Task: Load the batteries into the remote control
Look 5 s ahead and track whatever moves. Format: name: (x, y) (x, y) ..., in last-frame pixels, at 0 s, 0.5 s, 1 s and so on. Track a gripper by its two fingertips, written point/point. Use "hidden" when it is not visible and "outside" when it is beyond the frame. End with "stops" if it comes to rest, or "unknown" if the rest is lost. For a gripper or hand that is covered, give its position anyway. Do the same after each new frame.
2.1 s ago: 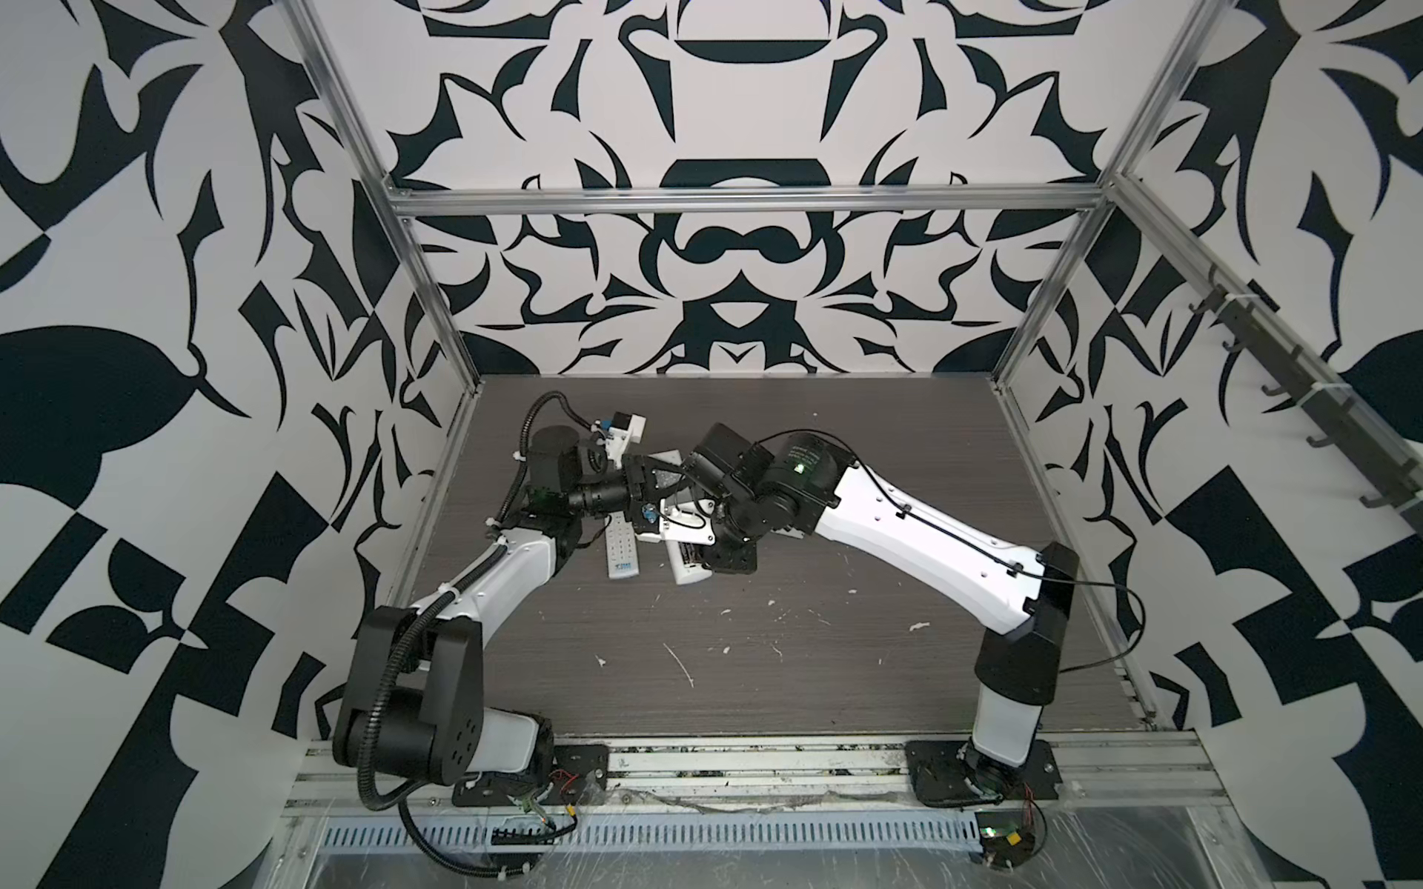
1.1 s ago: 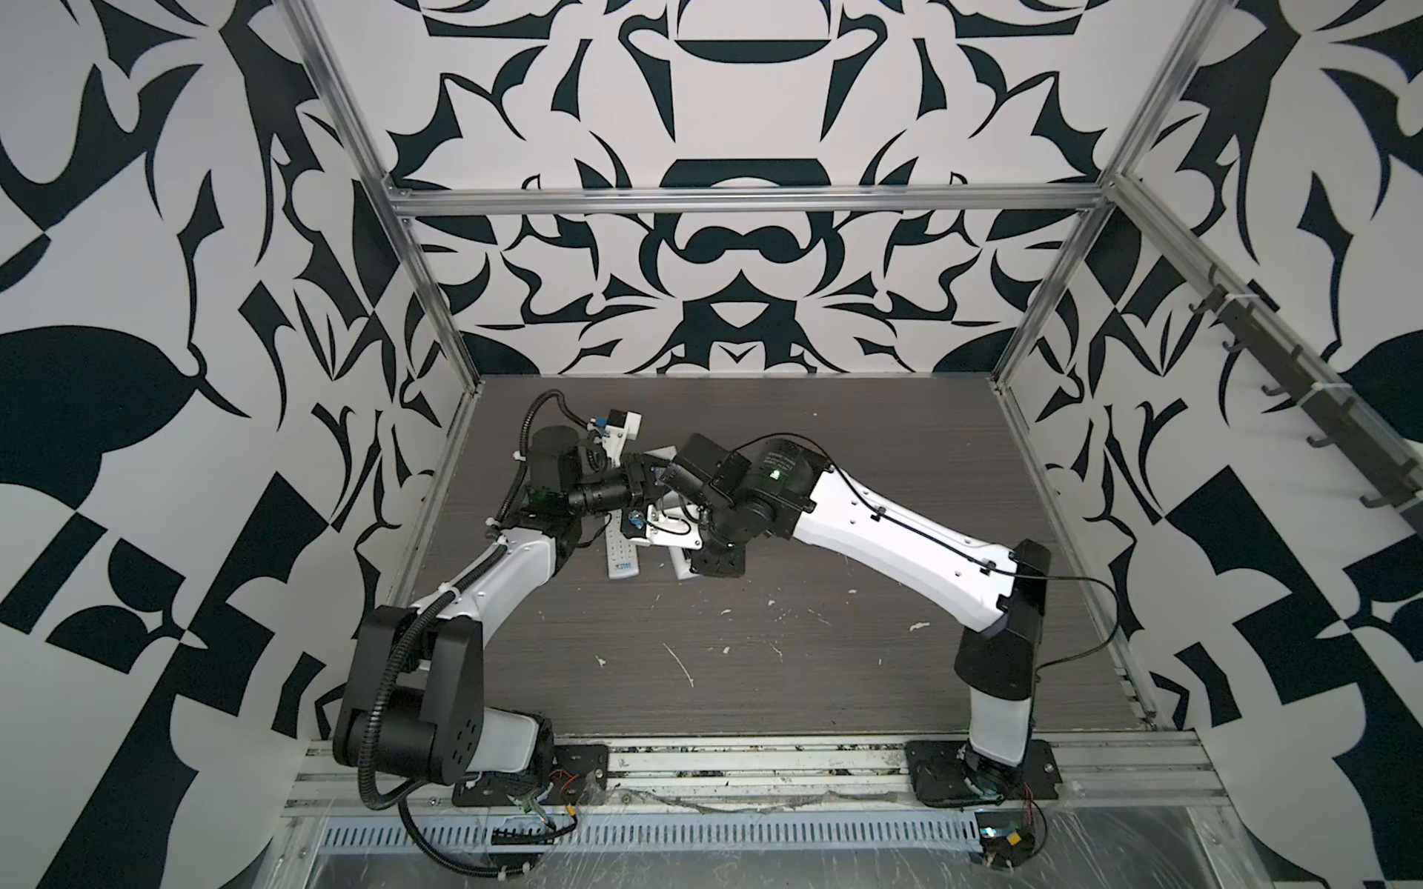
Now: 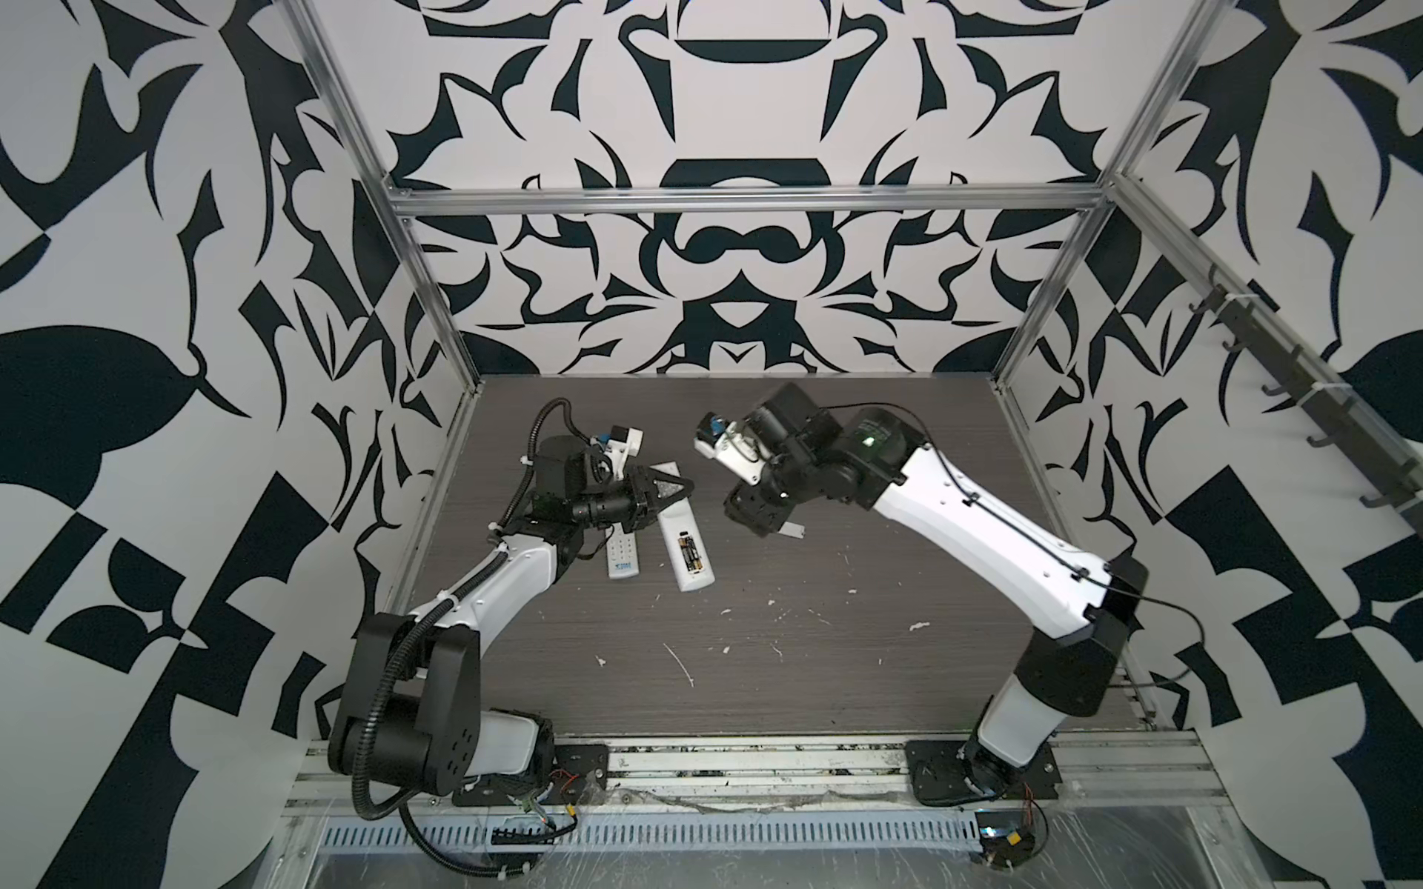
white remote with open battery compartment: (680, 527) (676, 536) (674, 540) (674, 540) (674, 540) (674, 540) (672, 538) (665, 540) (660, 542) (668, 549) (688, 558)
small white battery cover: (787, 529) (787, 529) (788, 529) (788, 533) (778, 546) (767, 565) (754, 531) (898, 447) (972, 418) stops
robot's left gripper: (689, 491)/(692, 486) (683, 498)/(686, 493) (679, 502)/(683, 497) (680, 503)/(683, 497) (680, 503)/(683, 497) (680, 503)/(683, 497) (672, 503)/(676, 497) (662, 505)/(668, 499) (660, 506)/(665, 500) (664, 508)/(669, 504) (704, 532)/(710, 527)
robot's right gripper: (729, 513)/(753, 479) (774, 524)/(802, 507) (765, 529)/(791, 514) (768, 538)/(792, 526) (771, 548)/(780, 543) (760, 566)/(770, 562) (749, 533)/(759, 532) (804, 547)/(807, 546) (803, 528)/(823, 524) (848, 478)/(884, 479) (819, 460)/(854, 462)

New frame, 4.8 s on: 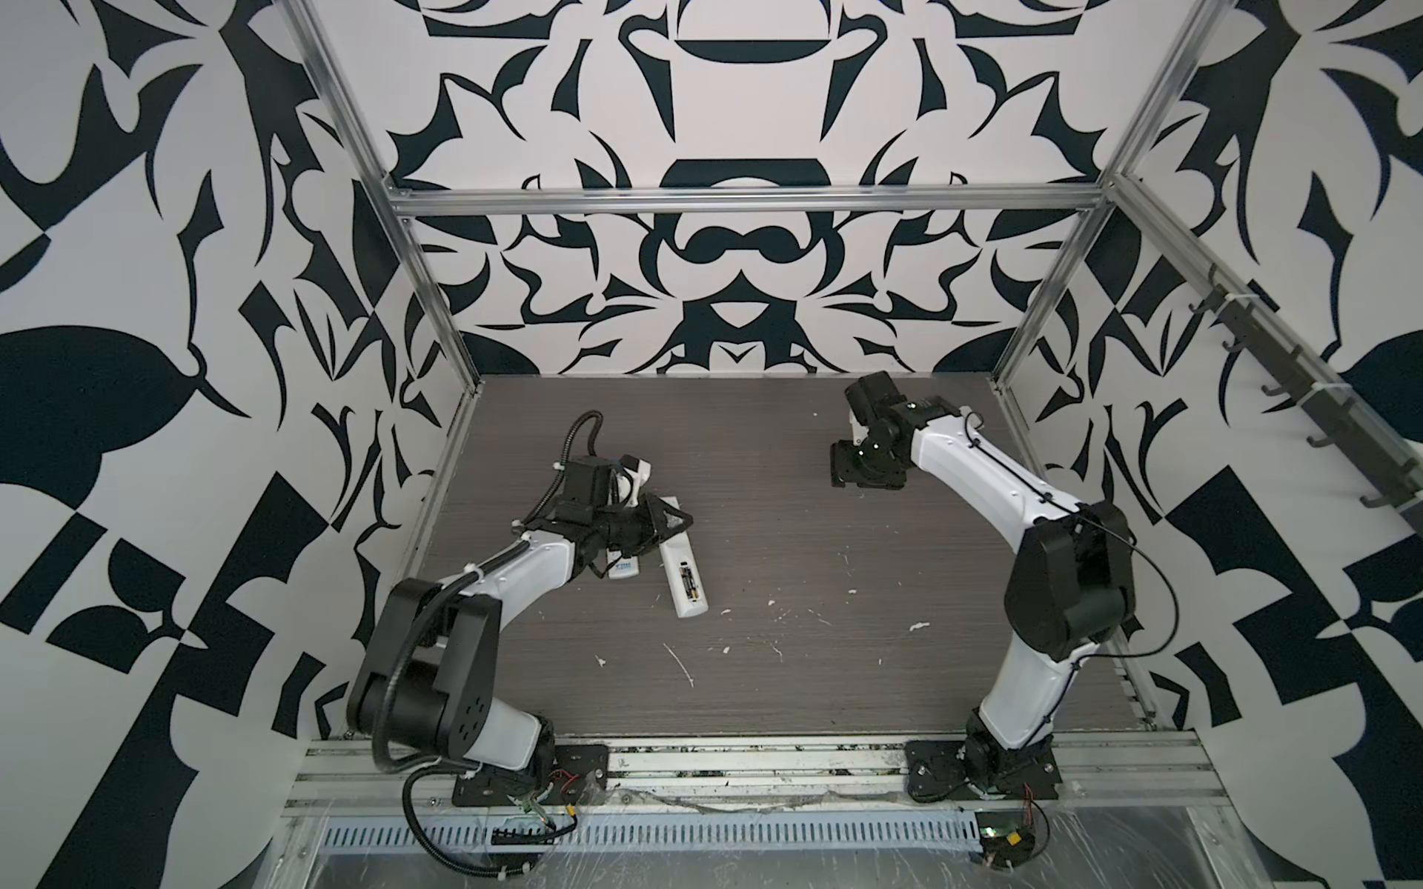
small white battery cover: (972, 418) (972, 418) (972, 418) hidden (972, 418) (971, 417) (969, 416) hidden (945, 413) (944, 415) (929, 426)
robot's left gripper: (686, 525)/(692, 521) (707, 530)/(713, 526) (700, 537)/(715, 528) (693, 530)/(725, 511) (685, 525)/(722, 504) (690, 528)/(729, 507) (695, 534)/(733, 509) (653, 526)/(682, 491) (654, 519)/(678, 483) stops
robot's right gripper: (835, 479)/(871, 481) (807, 445)/(842, 448) (802, 426)/(841, 430) (858, 386)/(894, 397) (923, 377)/(954, 398) (962, 381)/(989, 405) (959, 397)/(984, 421) (946, 409)/(967, 422) (951, 418)/(959, 422) (951, 420)/(955, 422) (947, 426)/(948, 426)

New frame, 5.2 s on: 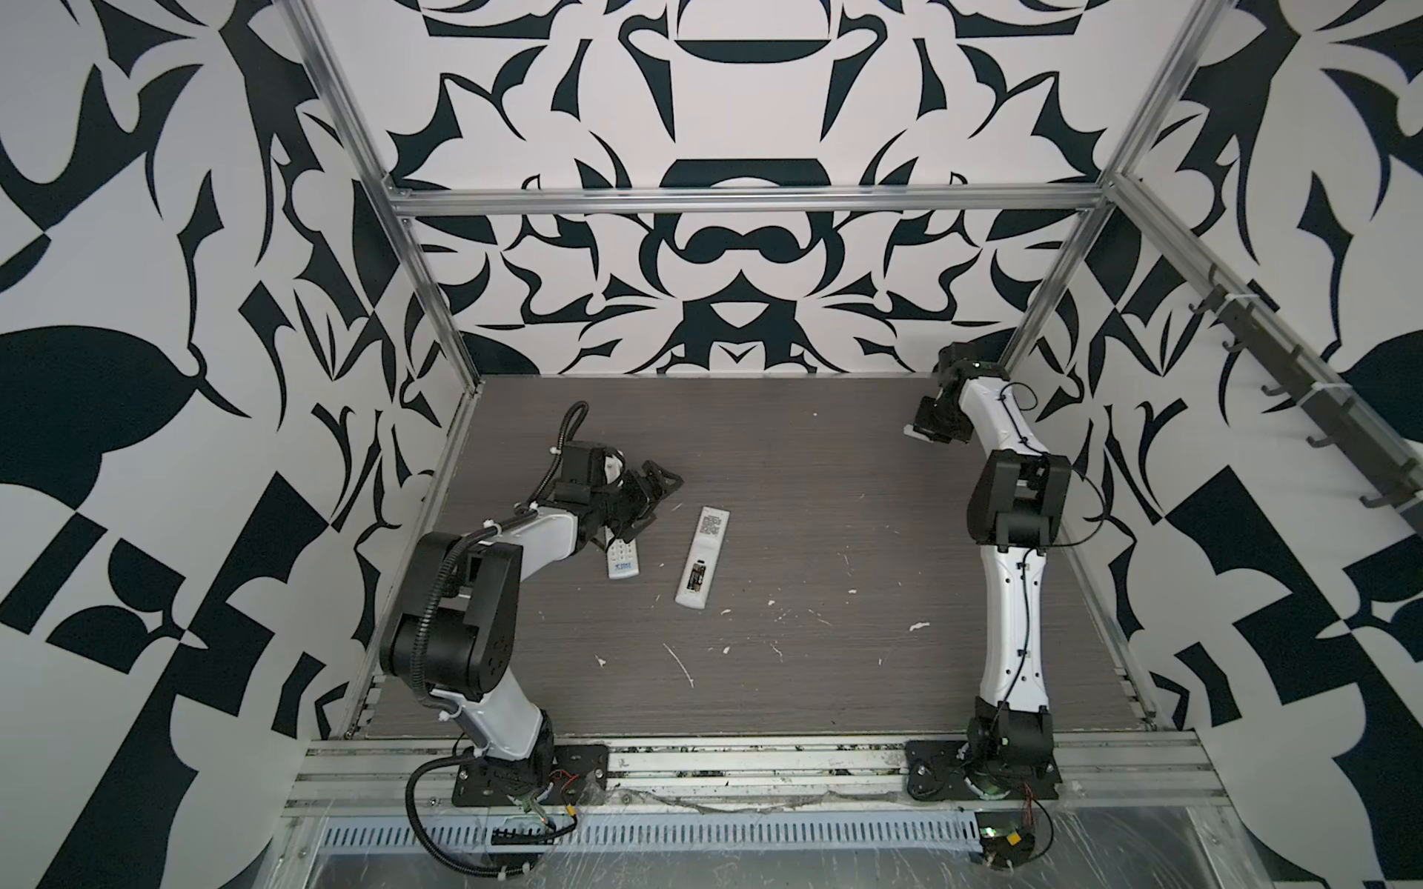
small white battery cover: (921, 433) (812, 442) (732, 442) (718, 446) (708, 449) (703, 452) (704, 453) (712, 450) (725, 460) (733, 466) (741, 472)
robot's left gripper: (654, 514)/(680, 481) (665, 469)/(690, 440) (681, 448)/(700, 426) (688, 446)/(699, 435) (690, 453)/(698, 446) (695, 455)/(700, 451) (696, 457)/(697, 456) (708, 450)/(710, 450) (716, 459)/(717, 460) (723, 463)/(724, 464) (730, 471)/(731, 471)
robot's right gripper: (930, 435)/(931, 435) (830, 444)/(831, 444) (749, 441)/(750, 441) (726, 448)/(727, 448) (722, 449)/(723, 449) (717, 452)/(718, 452) (705, 457)/(727, 454) (712, 456)/(743, 433) (726, 470)/(745, 460) (742, 467)/(760, 455) (737, 479)/(749, 469)

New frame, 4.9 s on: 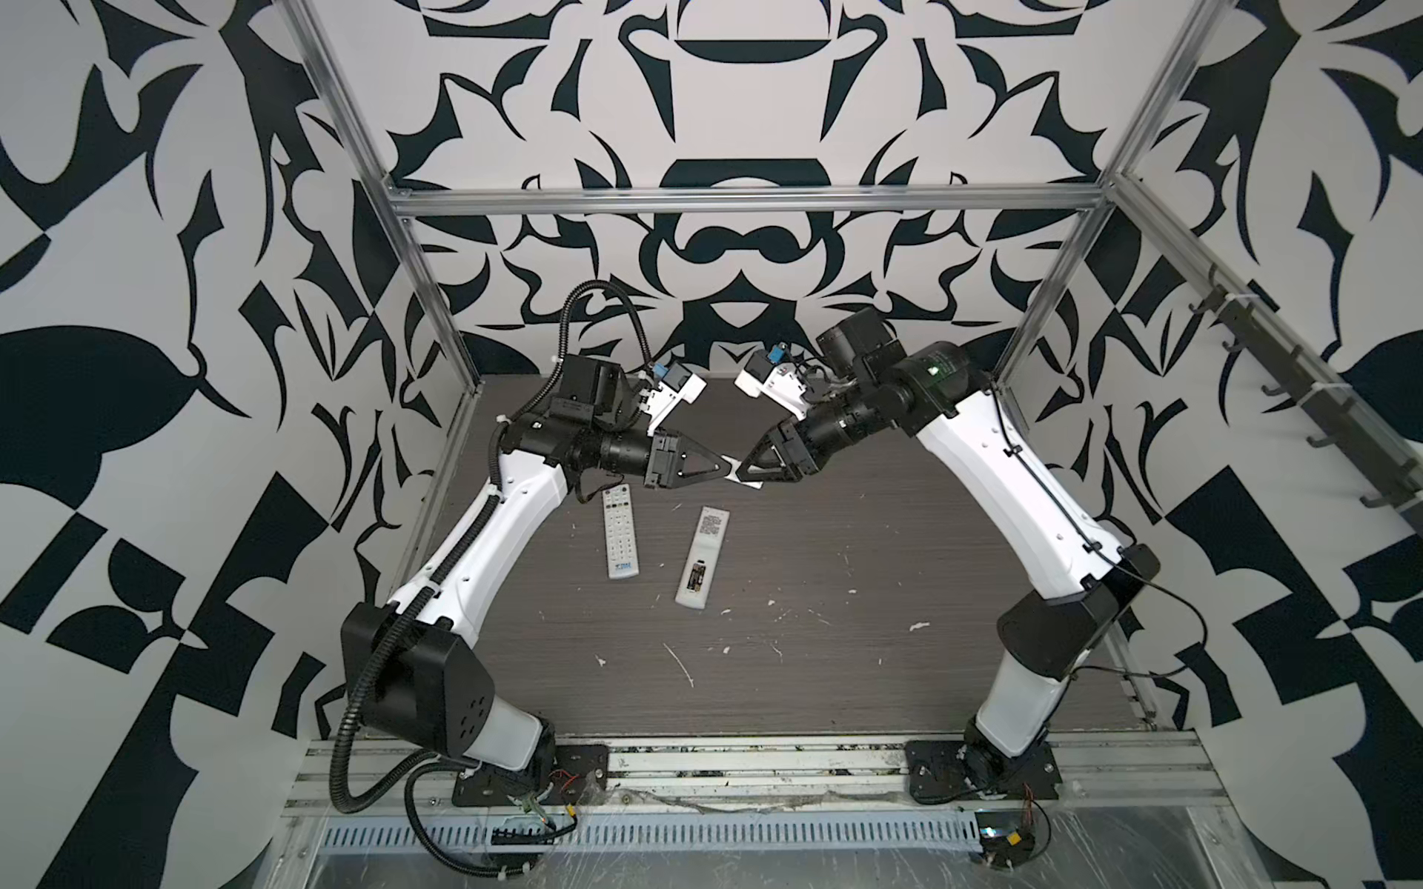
small white battery cover: (740, 471) (746, 478) hidden hidden hidden hidden hidden hidden hidden hidden (813, 548)
robot's left gripper: (730, 471)/(730, 471) (731, 473)/(732, 473) (695, 447)/(712, 433) (635, 432)/(644, 401) (617, 448)/(634, 420) (612, 456)/(631, 431) (611, 469)/(630, 443) (609, 478)/(630, 453) (609, 478)/(630, 453) (612, 478)/(635, 453) (630, 478)/(654, 455)
robot's right gripper: (739, 476)/(751, 465) (744, 480)/(744, 480) (778, 458)/(779, 457) (762, 450)/(763, 450) (806, 532)/(807, 532) (812, 562)/(813, 561) (810, 567)/(816, 562) (792, 572)/(809, 560) (795, 575)/(815, 567) (825, 570)/(846, 564) (844, 561)/(865, 556)

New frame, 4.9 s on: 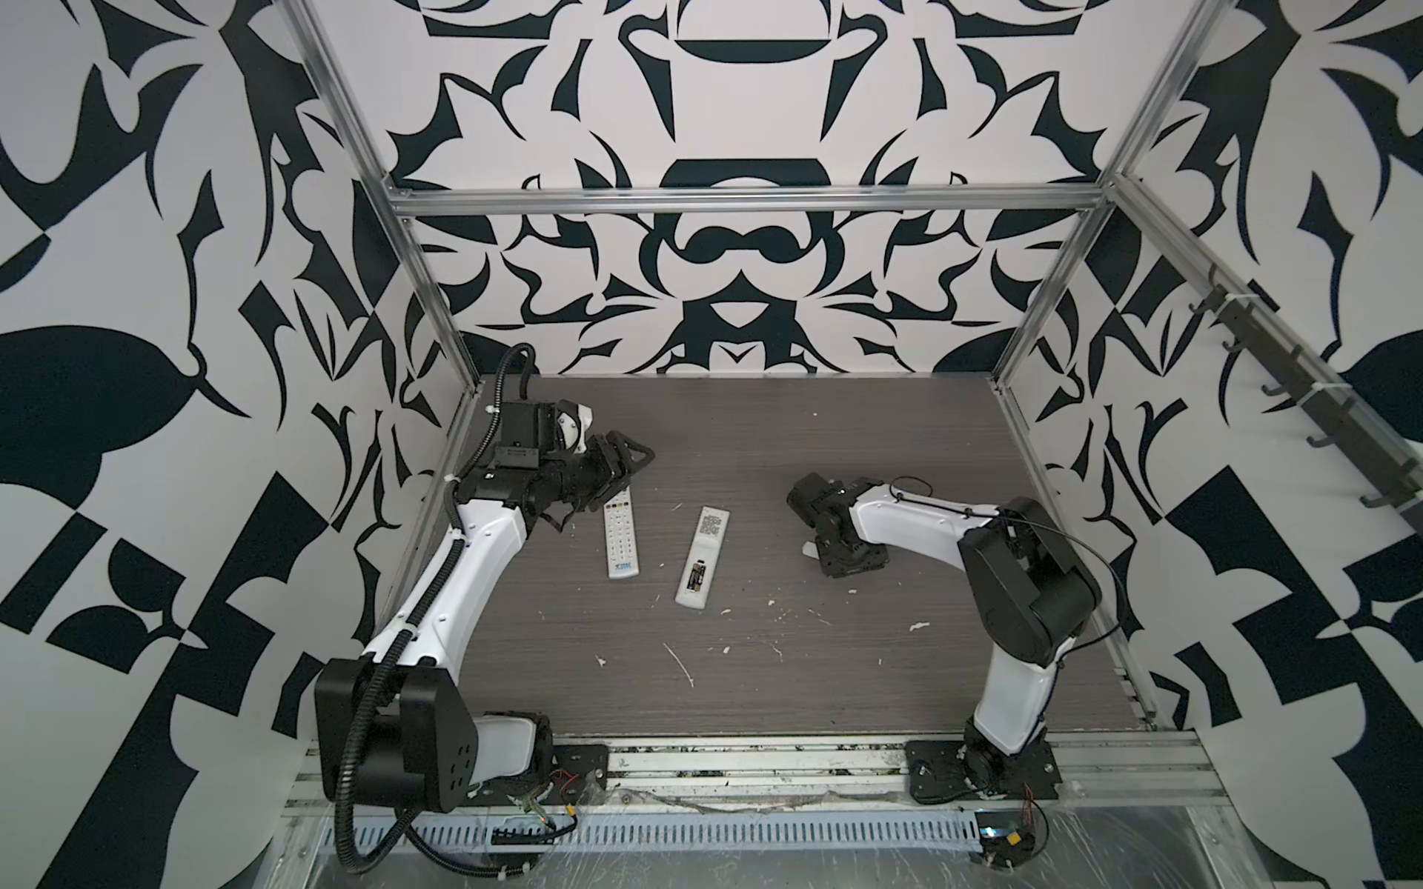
robot's left gripper: (629, 478)/(652, 455) (627, 480)/(652, 457) (623, 484)/(649, 460) (621, 504)/(648, 483) (621, 502)/(648, 483) (618, 500)/(646, 484) (615, 501)/(644, 485) (617, 502)/(645, 485) (624, 514)/(650, 496) (655, 549)/(681, 534) (682, 574)/(709, 560)
robot's right gripper: (848, 566)/(869, 561) (829, 541)/(849, 537) (820, 526)/(841, 523) (818, 512)/(848, 531) (795, 526)/(820, 552) (791, 527)/(816, 556) (794, 529)/(818, 556) (801, 533)/(818, 551) (808, 535)/(820, 547) (811, 534)/(826, 542) (812, 534)/(831, 538)

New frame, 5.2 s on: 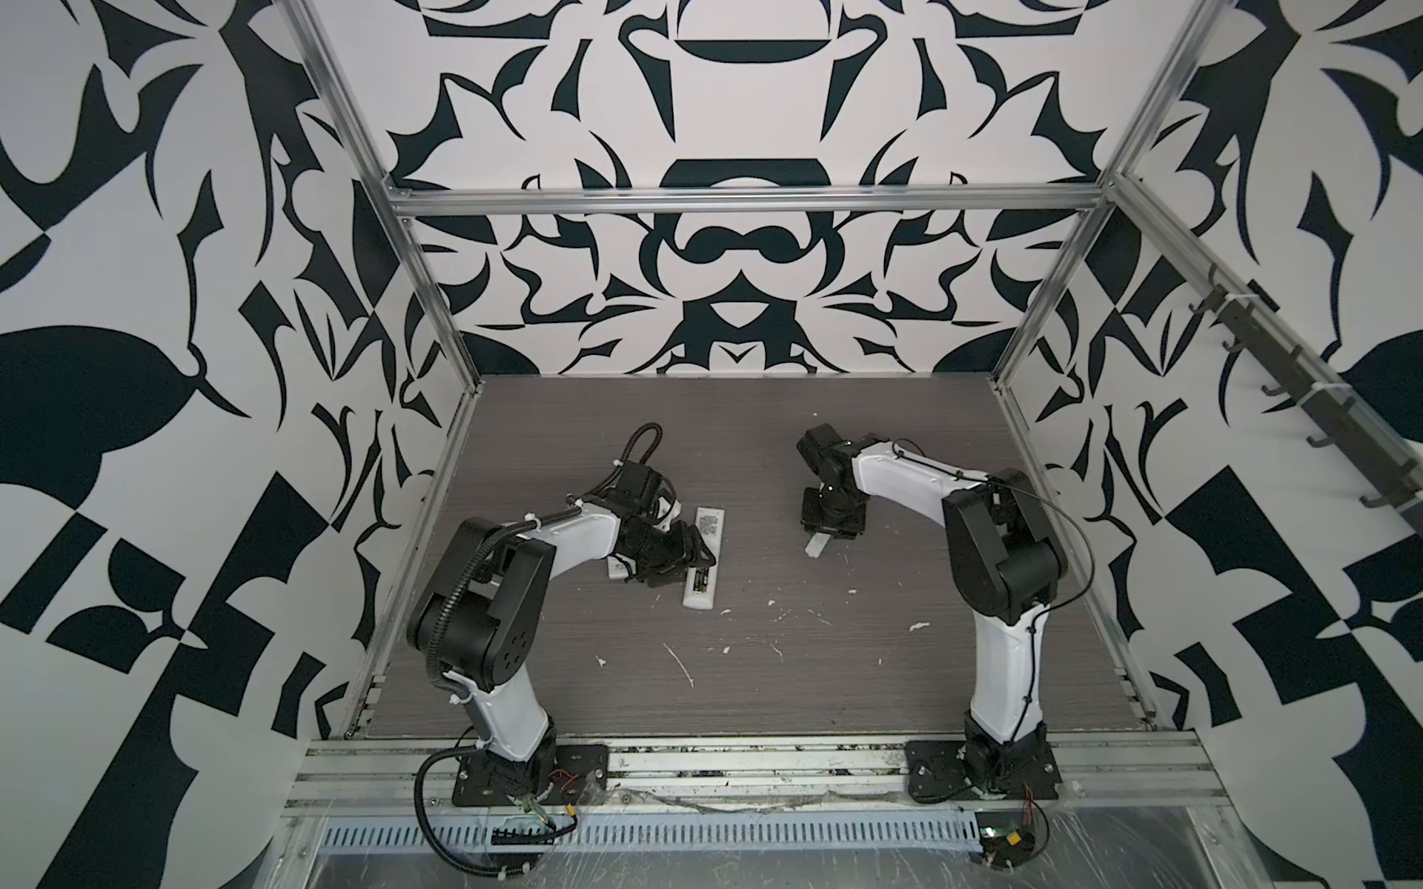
small white battery cover: (818, 542) (816, 538) (807, 538) (807, 538) (805, 539) (797, 543) (779, 554) (732, 566) (723, 575) stops
robot's left gripper: (688, 577)/(716, 563) (701, 576)/(728, 564) (697, 575)/(723, 562) (689, 568)/(715, 556) (685, 566)/(710, 555) (685, 565)/(710, 554) (664, 569)/(687, 555) (644, 566)/(665, 549) stops
robot's right gripper: (815, 532)/(836, 536) (807, 523)/(828, 527) (792, 521)/(813, 524) (793, 526)/(815, 526) (794, 529)/(811, 529) (795, 528)/(808, 528) (778, 541)/(791, 539) (719, 545)/(733, 543) (712, 555)/(725, 553) stops

